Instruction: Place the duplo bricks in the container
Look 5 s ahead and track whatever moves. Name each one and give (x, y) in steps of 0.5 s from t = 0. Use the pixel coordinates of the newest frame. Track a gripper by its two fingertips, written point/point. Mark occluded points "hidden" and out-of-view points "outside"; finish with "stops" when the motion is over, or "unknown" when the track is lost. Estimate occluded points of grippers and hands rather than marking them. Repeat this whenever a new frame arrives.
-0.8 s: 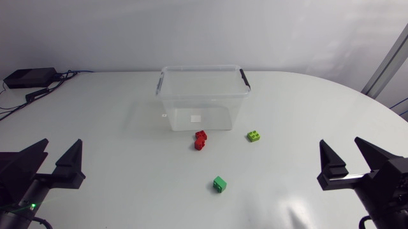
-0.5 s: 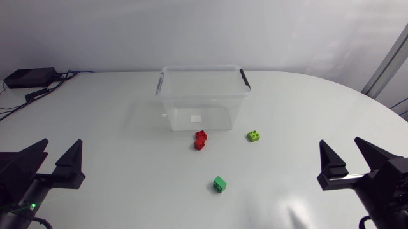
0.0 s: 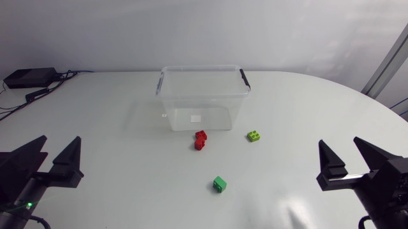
red duplo brick: (200, 144) (200, 144) (200, 144) (200, 144) (200, 144) (199, 145) (199, 145) hidden (196, 72) hidden hidden
lime green duplo brick: (254, 136) (254, 136) (254, 136) (254, 136) (254, 136) (254, 136) (254, 136) (254, 136) (254, 136) (254, 136) (251, 115)
robot's left gripper: (50, 139)/(86, 141) (75, 121)/(107, 123) (135, 131)/(160, 137) (181, 138)/(202, 149) (188, 137)/(207, 148) (190, 141)/(203, 149) (194, 148)/(200, 152) (201, 131)/(207, 135) (194, 86)/(200, 89) (186, 72)/(193, 74) (169, 69)/(193, 76)
robot's right gripper: (317, 142)/(354, 140) (317, 131)/(353, 129) (301, 130)/(332, 131) (292, 134)/(320, 135) (282, 141)/(308, 143) (280, 142)/(305, 144) (279, 143)/(305, 144) (271, 143)/(294, 144) (248, 142)/(268, 140) (243, 140)/(262, 136) (248, 139)/(255, 137)

